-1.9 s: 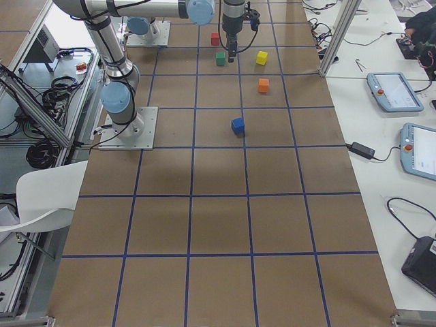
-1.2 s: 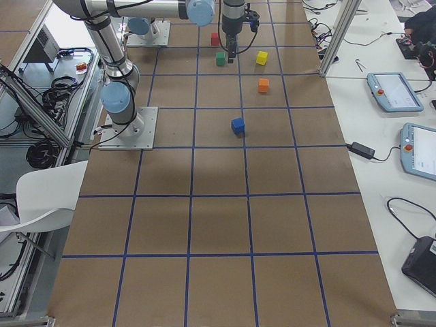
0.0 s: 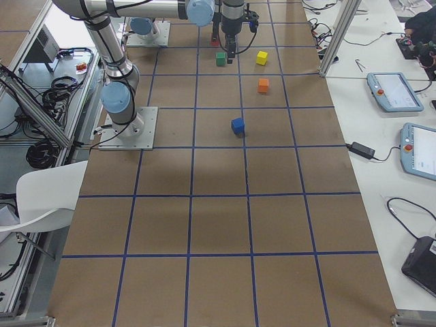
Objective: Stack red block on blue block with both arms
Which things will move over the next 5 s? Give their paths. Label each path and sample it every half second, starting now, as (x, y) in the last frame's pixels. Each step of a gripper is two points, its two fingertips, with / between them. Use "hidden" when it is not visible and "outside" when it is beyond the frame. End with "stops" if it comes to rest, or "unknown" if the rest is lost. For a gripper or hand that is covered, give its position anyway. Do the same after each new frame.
red block: (215, 39) hidden hidden hidden (239, 68) stops
robot's left gripper: (214, 32)/(213, 41) (220, 34)/(220, 39) (235, 29)/(235, 34) (240, 49)/(240, 54) (239, 65)/(239, 71) (244, 54)/(244, 63) (244, 16)/(242, 25) outside outside stops
robot's right gripper: (228, 49)/(229, 63) (228, 49)/(229, 63) (228, 50)/(229, 64) (227, 50)/(229, 64) (227, 51)/(228, 65) (228, 51)/(230, 65) (232, 55)/(234, 69) (242, 51)/(244, 64) (245, 52)/(245, 64) (243, 60)/(243, 72) (239, 63)/(238, 75)

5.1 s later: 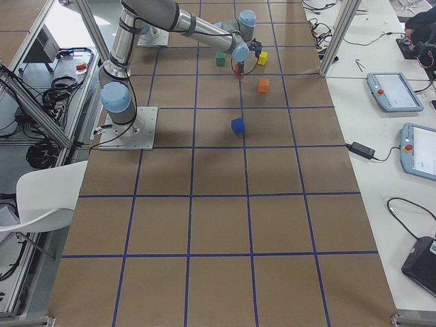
red block: (239, 71) (240, 70) (244, 68) (247, 76) (249, 94) (249, 108) (244, 113) (240, 118) stops
robot's right gripper: (238, 63)/(238, 75) (236, 66)/(236, 74) (240, 61)/(240, 68) (247, 69)/(248, 77) (247, 92)/(250, 101) (245, 106)/(249, 115) (241, 112)/(245, 121) (237, 115)/(241, 123) stops

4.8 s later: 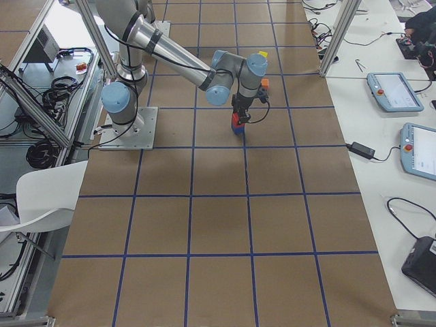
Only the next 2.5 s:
robot's right gripper: (234, 116)/(238, 125) (234, 116)/(239, 125) (235, 111)/(242, 125) (237, 93)/(244, 108) (235, 61)/(239, 75) (231, 46)/(234, 58)

